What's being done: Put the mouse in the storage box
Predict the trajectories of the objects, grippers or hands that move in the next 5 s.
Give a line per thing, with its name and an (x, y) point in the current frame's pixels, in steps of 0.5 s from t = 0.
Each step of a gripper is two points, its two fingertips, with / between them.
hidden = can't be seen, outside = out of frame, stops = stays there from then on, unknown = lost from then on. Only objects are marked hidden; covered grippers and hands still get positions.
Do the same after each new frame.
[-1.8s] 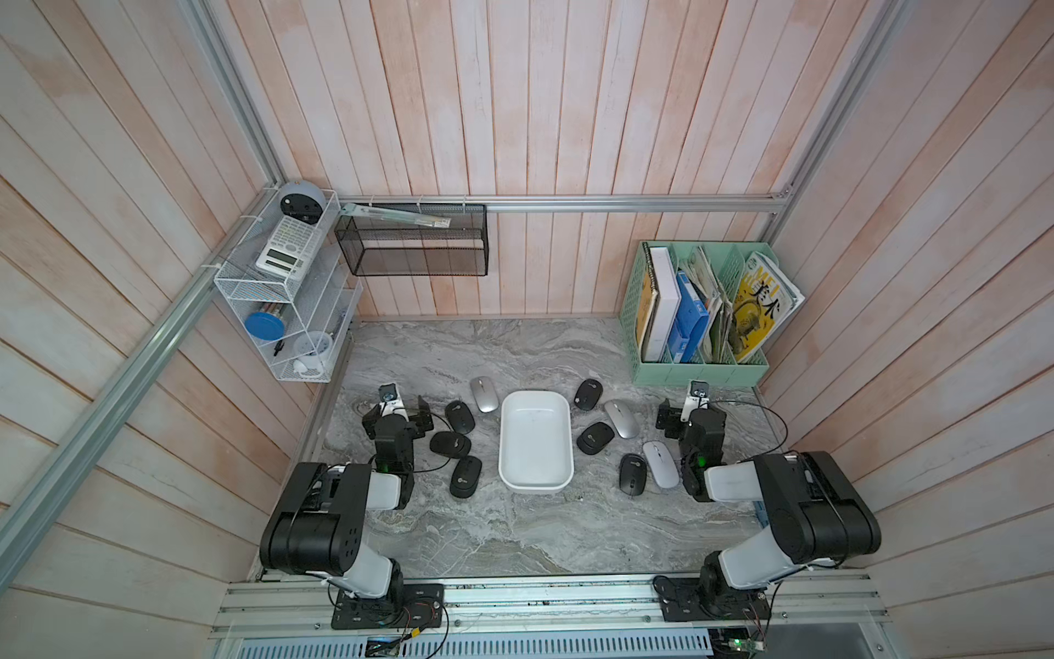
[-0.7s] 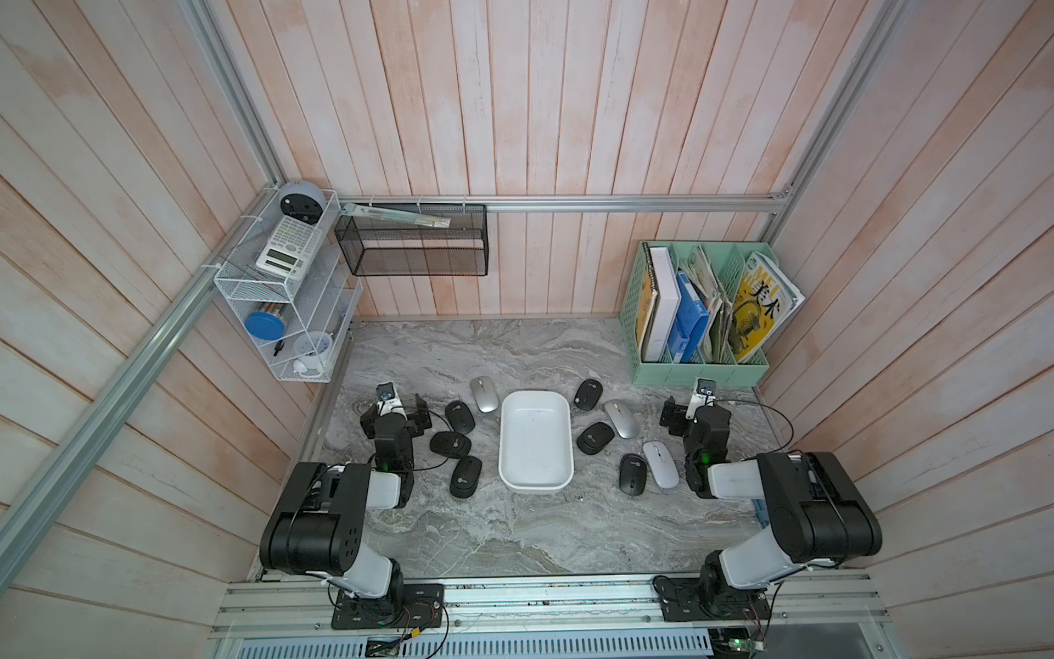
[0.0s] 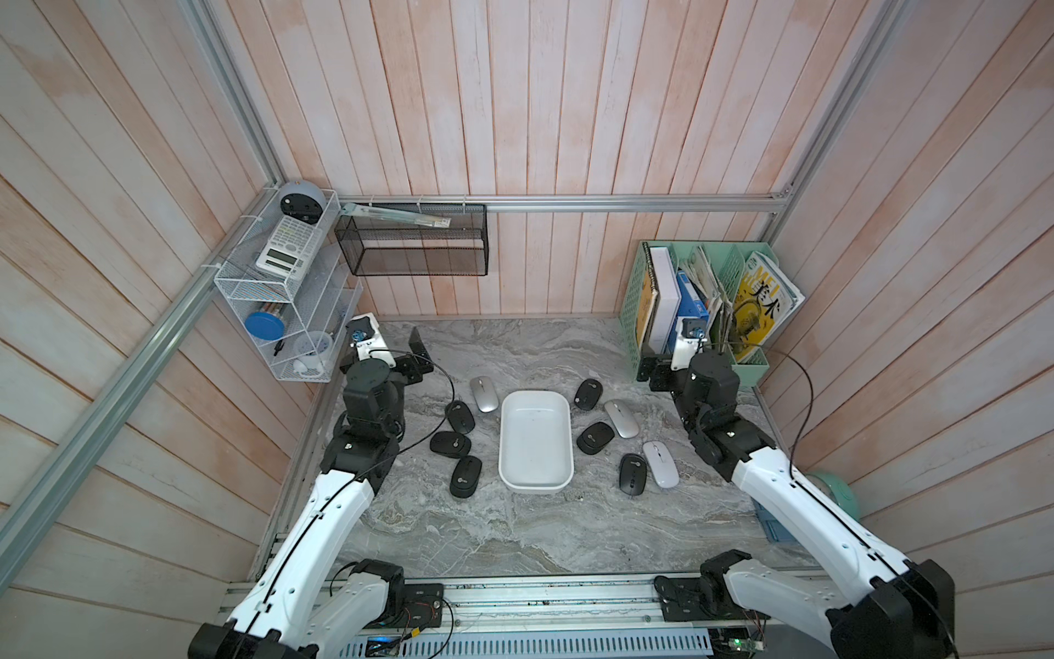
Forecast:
black computer mouse: (632, 474) (632, 474) (632, 474) (632, 474) (632, 474) (632, 474) (632, 474) (632, 474) (628, 474) (623, 471) (598, 441)
robot's left gripper: (368, 345)/(416, 332) (393, 375)/(393, 374) (410, 422)/(428, 417) (439, 449)/(470, 447) (452, 455)/(485, 452) (503, 460)/(536, 455) (512, 457)/(543, 450) (512, 459)/(544, 452) (509, 467)/(540, 460) (508, 466)/(540, 459) (501, 453)/(530, 441)
robot's right gripper: (644, 346)/(691, 346) (663, 373)/(680, 378) (647, 428)/(673, 433) (620, 474)/(656, 481) (613, 473)/(649, 480) (614, 474)/(652, 483) (612, 476)/(649, 485) (614, 475)/(646, 482) (614, 475)/(642, 479) (607, 473)/(634, 474) (590, 449)/(617, 449)

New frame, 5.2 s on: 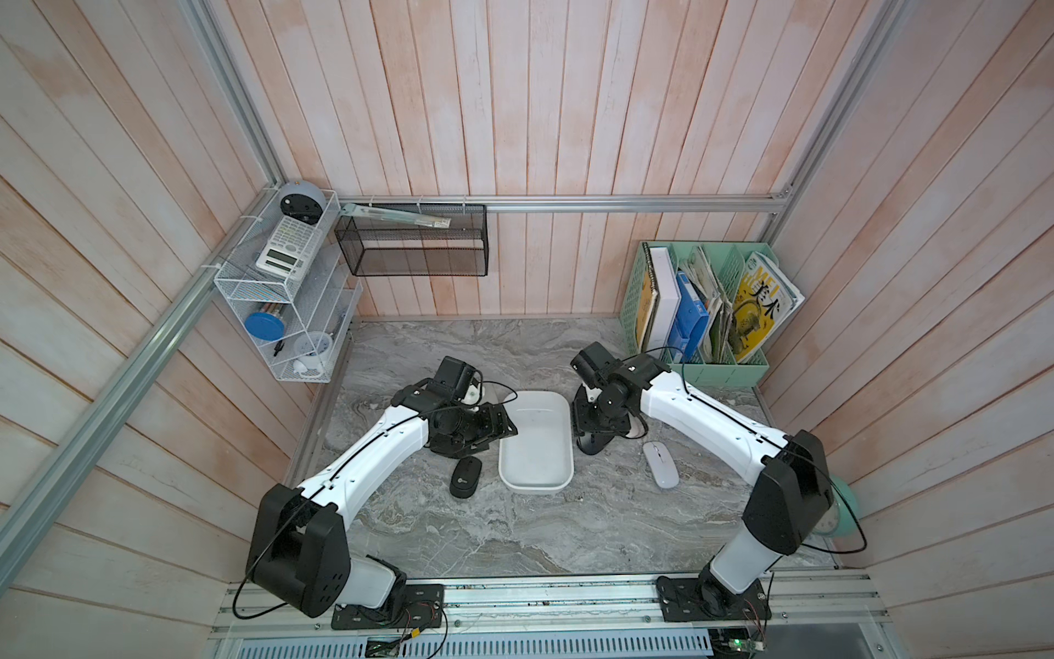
black computer mouse: (586, 427) (548, 417) (539, 418) (530, 420) (526, 421) (523, 421) (520, 422) (520, 423) (520, 423) hidden hidden
robot's left gripper: (489, 446)/(517, 432) (478, 436)/(504, 420) (476, 440)/(501, 423) (477, 444)/(500, 426) (477, 448)/(500, 430) (480, 450)/(502, 431) (481, 450)/(502, 430) (480, 447)/(501, 427) (491, 452)/(519, 439) (530, 463)/(561, 456) (532, 465)/(562, 459)
robot's right gripper: (575, 431)/(602, 431) (532, 422)/(558, 420) (518, 422)/(543, 420) (513, 426)/(537, 425) (509, 428)/(534, 429) (506, 426)/(531, 428) (506, 426)/(531, 428) (505, 423)/(533, 427) (540, 410)/(570, 413) (642, 449)/(682, 457) (642, 469)/(683, 474)

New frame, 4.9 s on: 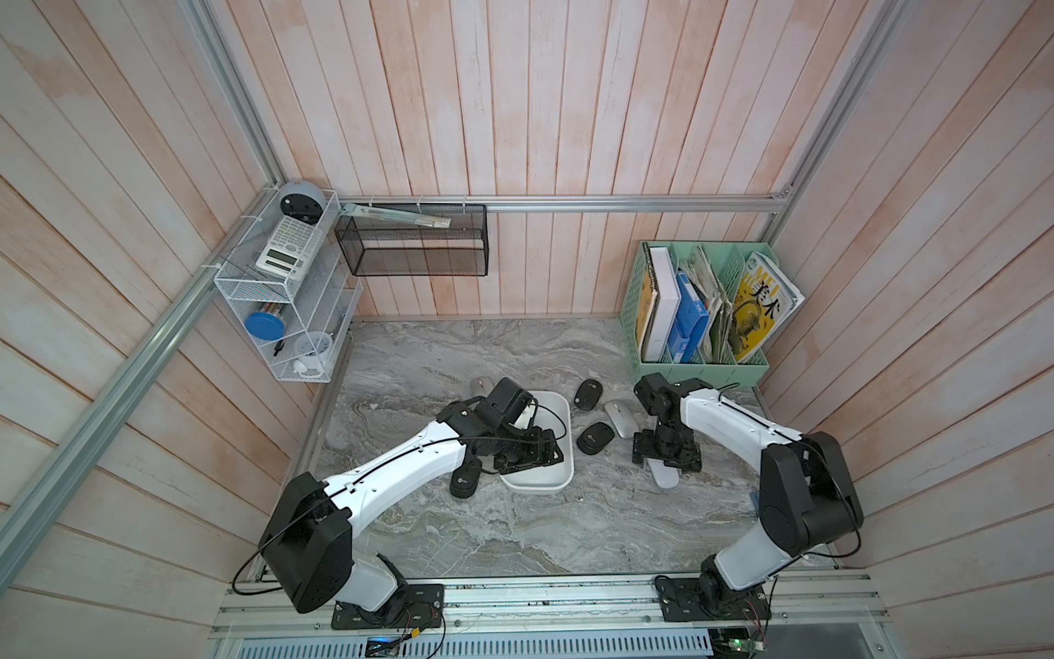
white computer mouse: (660, 465) (660, 465) (658, 464) (655, 461) (652, 460) (644, 459) (622, 445) (600, 432) (569, 419) (549, 415) (547, 422)
robot's left gripper: (532, 465)/(562, 459) (532, 465)/(563, 459) (532, 466)/(563, 460) (531, 467)/(562, 460) (532, 465)/(563, 458) (545, 464)/(575, 456) (570, 455)/(599, 447) (542, 439)/(570, 427) (471, 429)/(495, 411) (452, 448)/(478, 429) (452, 451)/(478, 433)
robot's right gripper: (643, 466)/(683, 472) (644, 473)/(684, 477) (643, 466)/(679, 471) (636, 464)/(668, 472) (637, 464)/(663, 471) (630, 465)/(656, 470) (611, 459)/(637, 462) (596, 442)/(621, 444) (542, 415)/(567, 414) (536, 424)/(559, 421) (532, 428)/(555, 426)

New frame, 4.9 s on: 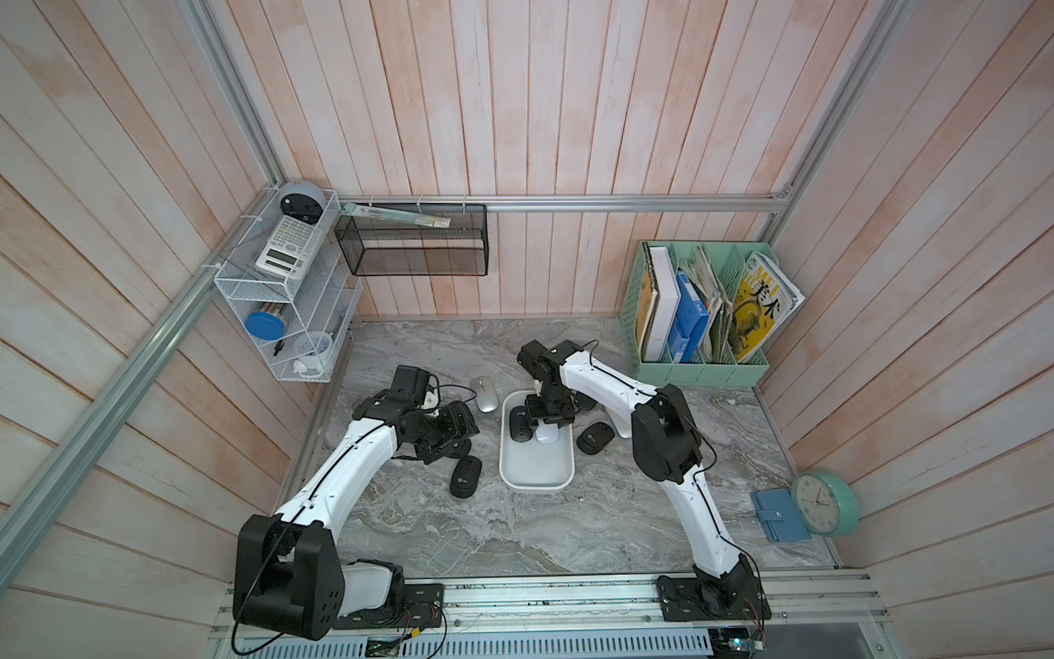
robot's left gripper: (452, 449)/(478, 431) (452, 455)/(478, 437) (453, 462)/(479, 443) (453, 465)/(478, 445) (455, 464)/(481, 445) (472, 462)/(498, 444) (545, 409)/(568, 393) (566, 406)/(588, 388) (564, 413)/(587, 396) (559, 422)/(583, 404) (553, 426)/(577, 410)
robot's right gripper: (533, 430)/(556, 427) (531, 427)/(554, 426) (531, 430)/(554, 428) (529, 430)/(555, 428) (529, 416)/(556, 414) (551, 412)/(579, 411) (611, 406)/(641, 410) (608, 413)/(639, 411) (607, 416)/(637, 413) (608, 422)/(632, 421) (614, 428)/(638, 427)

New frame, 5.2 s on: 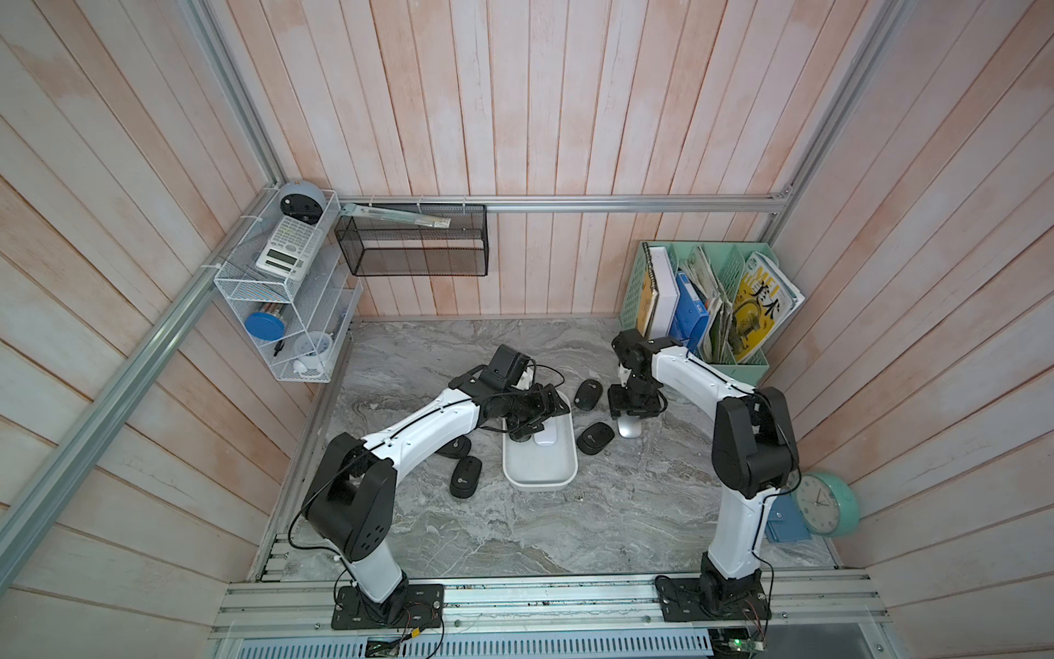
silver computer mouse: (627, 417) (586, 414) (551, 432) (531, 451) (528, 454) stops
robot's left gripper: (544, 427)/(569, 410) (491, 441)/(516, 423) (450, 468)/(473, 445) (452, 474)/(474, 450) (453, 473)/(475, 449) (453, 472)/(476, 448) (455, 471)/(477, 448) (457, 471)/(479, 447) (474, 462)/(500, 443) (485, 464)/(512, 446) (486, 463)/(513, 445)
robot's right gripper: (613, 418)/(637, 418) (575, 413)/(600, 409) (528, 447)/(553, 439) (513, 454)/(538, 448) (511, 455)/(536, 453) (510, 460)/(535, 459) (509, 462)/(536, 459) (512, 448)/(542, 444) (592, 402)/(626, 412) (585, 429)/(614, 445) (581, 425)/(608, 444)

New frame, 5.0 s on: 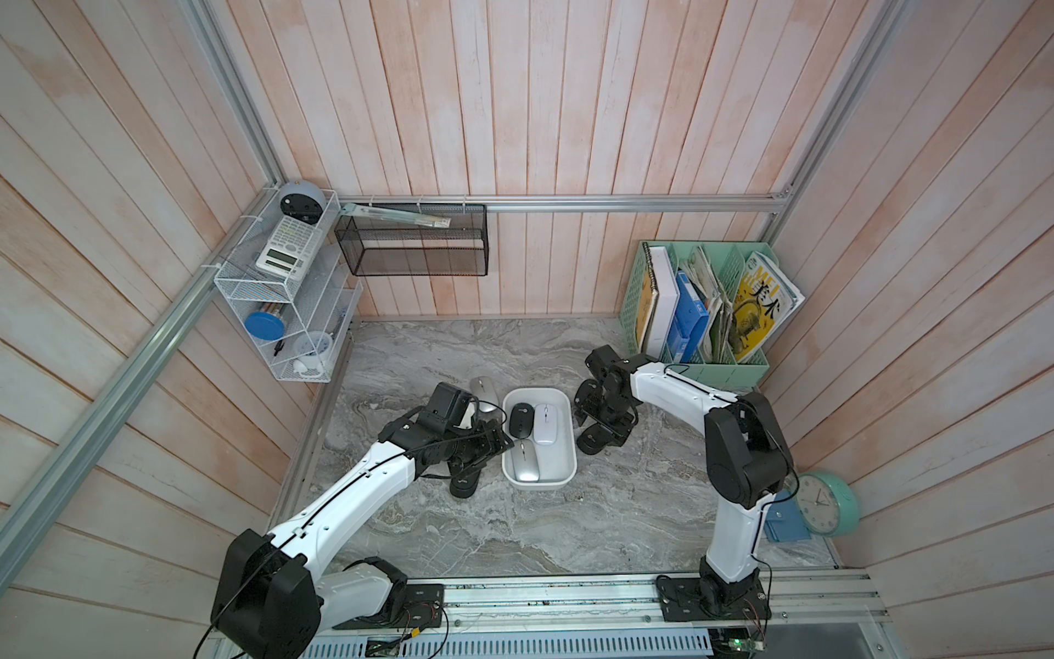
black computer mouse: (595, 438) (595, 438) (597, 440) (600, 440) (597, 436) (575, 431) (552, 440) (553, 448) stops
robot's left gripper: (486, 463)/(513, 445) (486, 464)/(513, 446) (504, 468)/(532, 451) (532, 443)/(558, 427) (532, 440)/(556, 423) (487, 431)/(508, 409) (466, 446)/(489, 425) (455, 459)/(480, 438) (473, 484)/(497, 463) stops
robot's right gripper: (581, 425)/(608, 444) (581, 430)/(607, 449) (584, 435)/(605, 452) (586, 441)/(608, 455) (591, 435)/(617, 445) (553, 427)/(581, 429) (538, 444)/(564, 440) (540, 454)/(565, 449) stops

